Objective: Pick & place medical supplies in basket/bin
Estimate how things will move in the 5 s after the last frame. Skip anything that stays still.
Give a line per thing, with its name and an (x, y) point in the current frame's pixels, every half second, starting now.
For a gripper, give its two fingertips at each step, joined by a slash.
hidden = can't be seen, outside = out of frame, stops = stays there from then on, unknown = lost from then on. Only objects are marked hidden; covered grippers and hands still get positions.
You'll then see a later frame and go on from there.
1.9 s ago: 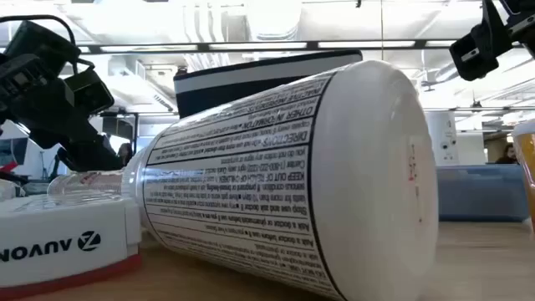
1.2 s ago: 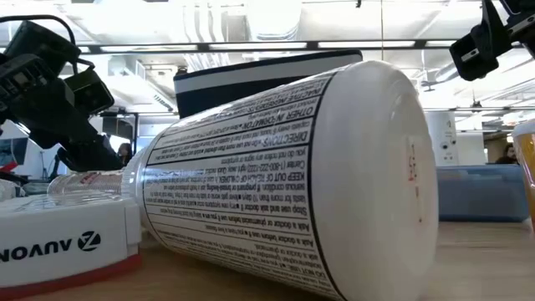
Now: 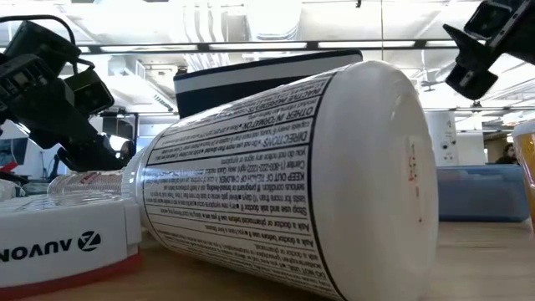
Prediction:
left gripper: (113, 177)/(126, 164) (113, 177)/(126, 164) (113, 177)/(126, 164) (113, 177)/(126, 164) (113, 177)/(126, 164) (113, 177)/(126, 164) (113, 177)/(126, 164) (114, 173)/(126, 155) (120, 154)/(125, 111) (147, 112)/(145, 63) (172, 55)/(164, 17)
right gripper: (442, 25)/(472, 0) (443, 76)/(450, 28) (468, 140)/(503, 155) (476, 180)/(504, 180) (475, 186)/(495, 186) (398, 43)/(420, 50) (339, 50)/(361, 54) (294, 55)/(319, 57) (295, 53)/(320, 57) (295, 46)/(319, 54) (296, 42)/(319, 52)

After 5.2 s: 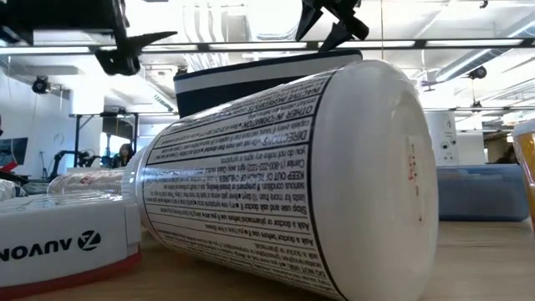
navy and white striped basket: (270, 134) (270, 134) (273, 133) (276, 133) (298, 130) (323, 125) (320, 125) (320, 125) (320, 125) (268, 128) (265, 128)
left gripper: (177, 33)/(167, 0) (139, 53)/(156, 33) (158, 77)/(173, 56) (177, 101)/(190, 78) (195, 106)/(208, 82) (197, 87)/(211, 64) (180, 67)/(191, 42) (166, 59)/(172, 28) (166, 63)/(173, 31) (160, 94)/(165, 64) (151, 88)/(158, 60)
right gripper: (297, 42)/(319, 52) (301, 42)/(328, 52) (313, 63)/(337, 71) (325, 85)/(347, 89) (328, 95)/(349, 98) (325, 86)/(347, 90) (350, 58)/(370, 65) (400, 26)/(414, 41) (403, 52)/(428, 71) (339, 94)/(361, 102) (373, 60)/(390, 71)

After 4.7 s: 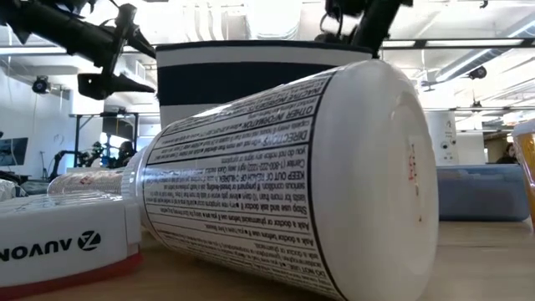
left gripper: (156, 91)/(161, 63) (147, 85)/(156, 58) (142, 71)/(150, 39) (142, 71)/(150, 39) (142, 71)/(150, 39) (142, 71)/(150, 39) (143, 71)/(150, 38) (143, 70)/(150, 36) (126, 102)/(139, 71) (113, 147)/(136, 122) (125, 172)/(153, 151)
right gripper: (340, 94)/(363, 100) (395, 38)/(408, 52) (476, 115)/(503, 111) (453, 155)/(497, 163) (453, 182)/(505, 179) (463, 175)/(494, 177) (424, 137)/(444, 141) (330, 64)/(349, 68) (283, 36)/(305, 40) (280, 37)/(305, 42) (290, 40)/(315, 43)

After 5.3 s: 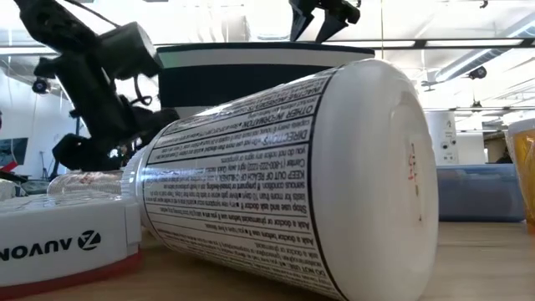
navy and white striped basket: (266, 129) (276, 129) (287, 129) (287, 129) (287, 129) (287, 129) (284, 129) (278, 130) (272, 132) stops
left gripper: (134, 182)/(163, 166) (130, 173)/(148, 157) (139, 28)/(154, 10) (203, 48)/(227, 30) (206, 42)/(222, 25) (176, 49)/(184, 25) (172, 80)/(177, 45) (174, 80)/(182, 47) (177, 80)/(187, 49) stops
right gripper: (291, 42)/(316, 44) (293, 43)/(317, 45) (294, 44)/(318, 46) (314, 22)/(337, 26) (358, 24)/(376, 27) (398, 50)/(417, 55) (425, 96)/(446, 98) (453, 130)/(478, 128) (482, 164)/(510, 159) (496, 181)/(524, 171) (533, 171)/(533, 158)

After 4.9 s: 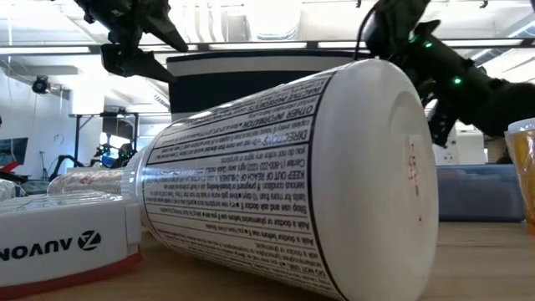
left gripper: (176, 82)/(187, 51) (176, 83)/(186, 52) (174, 88)/(184, 57) (174, 91)/(183, 59) (173, 89)/(181, 57) (172, 88)/(180, 55) (169, 87)/(177, 53) (170, 88)/(178, 54) (167, 86)/(174, 53) (164, 83)/(168, 51) (165, 83)/(170, 53)
right gripper: (533, 171)/(533, 159) (533, 171)/(533, 156) (533, 173)/(533, 156) (533, 177)/(533, 161) (533, 181)/(533, 166) (533, 184)/(533, 172) (533, 183)/(533, 170) (531, 180)/(533, 168) outside outside outside

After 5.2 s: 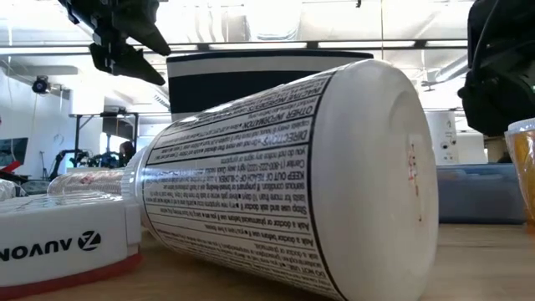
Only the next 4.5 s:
right gripper: outside outside outside outside outside (531, 184)/(533, 177) (527, 190)/(533, 186) (498, 171)/(518, 167) (416, 126)/(436, 125) (334, 81)/(353, 82)

